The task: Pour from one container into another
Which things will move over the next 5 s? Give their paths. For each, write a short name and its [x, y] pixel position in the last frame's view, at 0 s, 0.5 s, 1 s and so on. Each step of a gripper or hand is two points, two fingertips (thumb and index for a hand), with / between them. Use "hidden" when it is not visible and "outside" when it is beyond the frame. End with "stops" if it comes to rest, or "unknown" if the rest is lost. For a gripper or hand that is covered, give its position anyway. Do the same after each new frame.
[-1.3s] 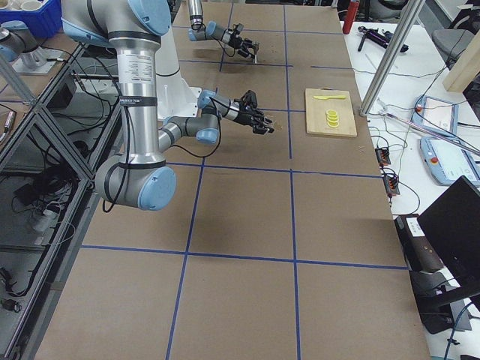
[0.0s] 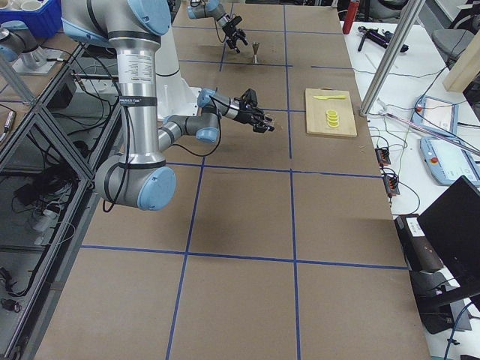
small clear glass cup: [269, 122] [267, 135] [265, 148] [263, 160] [257, 161] [254, 163] [252, 165] [250, 167] [247, 169] stops
robot's left gripper: [247, 48]/[239, 55] [249, 38]/[242, 46] [255, 25]/[248, 32] [256, 17]/[249, 23] stops
robot's right gripper: [272, 123]/[274, 130] [271, 128]/[273, 135] [270, 143]/[272, 150] [267, 160]/[269, 168] [262, 160]/[263, 168] [259, 163]/[260, 170] [258, 167]/[259, 175] [255, 169]/[256, 177] stops

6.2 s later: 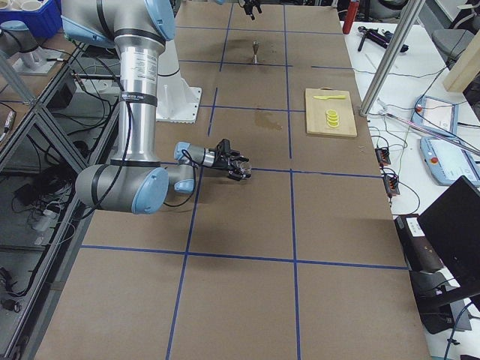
robot's left gripper: [260, 16]/[253, 22] [261, 16]/[254, 22] [261, 16]/[254, 22] [260, 16]/[254, 22] [259, 16]/[253, 22] [258, 17]/[251, 23] [255, 18]/[249, 23] [253, 17]/[247, 22] [253, 15]/[247, 19] [256, 6]/[250, 11] [255, 4]/[250, 9]
robot's right gripper: [249, 162]/[251, 176] [247, 161]/[249, 177] [241, 163]/[243, 179] [230, 165]/[234, 182] [226, 180]/[228, 198] [231, 191]/[233, 211] [256, 196]/[261, 217] [261, 197]/[266, 218] [258, 200]/[262, 223] [258, 203]/[260, 227] [255, 205]/[256, 229]

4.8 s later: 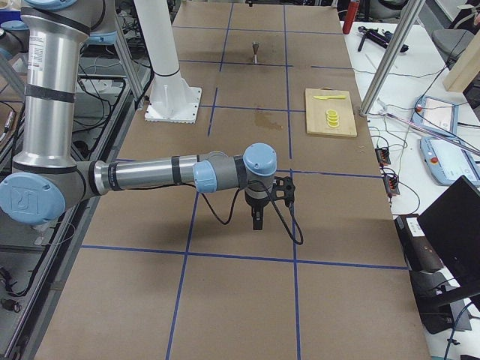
long reacher tool with green handle: [437, 135] [437, 135] [437, 135] [437, 135] [437, 135] [437, 135] [447, 108] [459, 79] [468, 53] [463, 45] [427, 54]
robot's right gripper: [256, 202]/[257, 226] [254, 210]/[254, 234] [251, 218]/[250, 242] [252, 219]/[250, 244] [254, 218]/[253, 243] [254, 222]/[254, 247] [254, 228]/[254, 253] [253, 231]/[254, 255] [250, 225]/[251, 250] [250, 218]/[251, 243] [251, 217]/[252, 242]

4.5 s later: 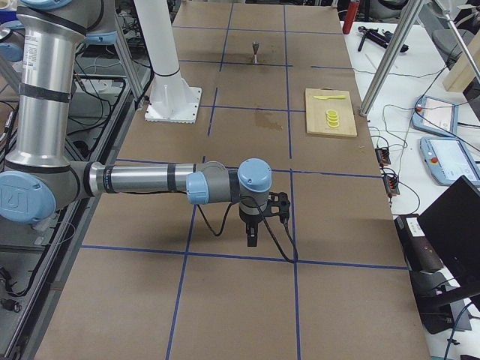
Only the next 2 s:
long reacher tool with green handle: [463, 45] [427, 54] [391, 63] [357, 70] [334, 67]
human hand: outside outside outside [415, 92]/[413, 97] [392, 86]/[390, 91]
robot's right gripper: [250, 218]/[251, 243] [251, 217]/[252, 242] [251, 218]/[252, 243] [247, 222]/[246, 248] [242, 226]/[241, 252]

